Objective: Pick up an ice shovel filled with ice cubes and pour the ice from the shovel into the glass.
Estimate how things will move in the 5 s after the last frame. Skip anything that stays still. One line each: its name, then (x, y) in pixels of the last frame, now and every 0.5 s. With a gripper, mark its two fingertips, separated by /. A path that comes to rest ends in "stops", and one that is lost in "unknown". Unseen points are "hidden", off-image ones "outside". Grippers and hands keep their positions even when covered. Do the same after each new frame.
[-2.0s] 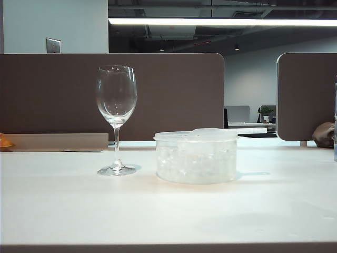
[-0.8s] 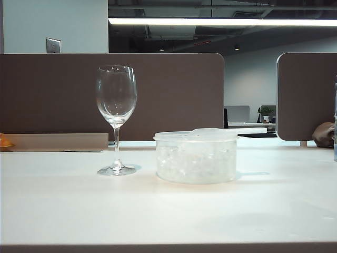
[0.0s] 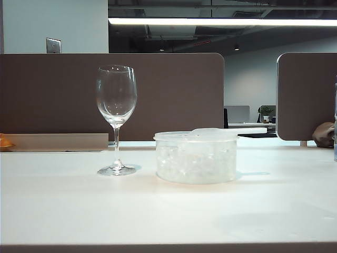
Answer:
robot's right gripper: outside outside outside outside outside outside outside (326, 91)/(329, 98) (302, 84)/(306, 97) (286, 93)/(292, 114) (281, 112)/(288, 133)

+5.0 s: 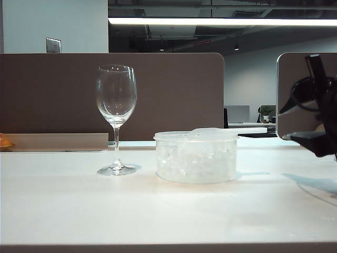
translucent plastic ice shovel: (214, 138) (214, 138) (214, 138) (214, 138) (215, 137) (216, 137) (217, 136) (215, 125) (204, 94) (189, 74) (180, 63)
scoopful of clear ice cubes: (194, 143) (194, 143) (194, 143) (194, 144) (195, 144) (196, 144) (196, 143) (195, 130) (186, 96) (173, 76) (163, 65)
robot's right gripper: (281, 113)/(288, 134) (262, 109)/(268, 129) (255, 116)/(261, 136) (256, 126)/(258, 133) (255, 121)/(257, 127) (257, 122)/(257, 127) (258, 124)/(258, 128) (258, 118)/(258, 122) (245, 82)/(244, 86) (230, 72)/(230, 75) (218, 59)/(217, 63)

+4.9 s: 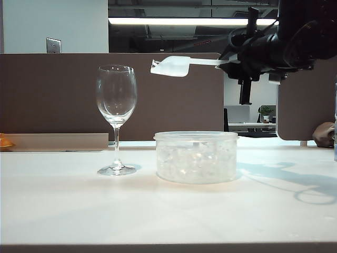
translucent plastic ice shovel: (181, 65) (173, 50) (158, 36) (158, 46) (151, 47) (152, 52) (151, 52) (152, 38) (159, 33) (178, 42) (205, 93)
scoopful of clear ice cubes: (165, 68) (156, 52) (141, 39) (141, 51) (133, 54) (134, 60) (119, 89) (117, 104) (116, 110) stops
robot's right gripper: (220, 62)/(219, 65) (213, 47)/(212, 50) (198, 32)/(197, 35) (196, 38)/(196, 42) (185, 29)/(185, 33) (182, 36)/(183, 39) (179, 30)/(180, 34) (178, 20)/(179, 24) (182, 11)/(183, 15) (216, 19)/(217, 22) (237, 71)/(239, 74)

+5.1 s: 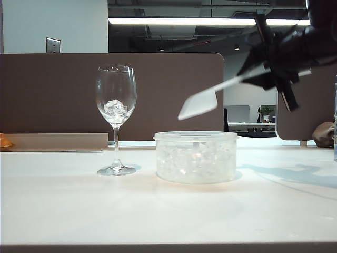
translucent plastic ice shovel: (209, 99) (220, 128) (217, 132) (217, 137) stops
robot's right gripper: (239, 76)/(240, 80) (250, 107)/(251, 110) (249, 113)/(251, 116) (244, 113)/(258, 139) (250, 100)/(267, 128) (287, 86)/(298, 94) (322, 45)/(324, 46) outside outside outside outside

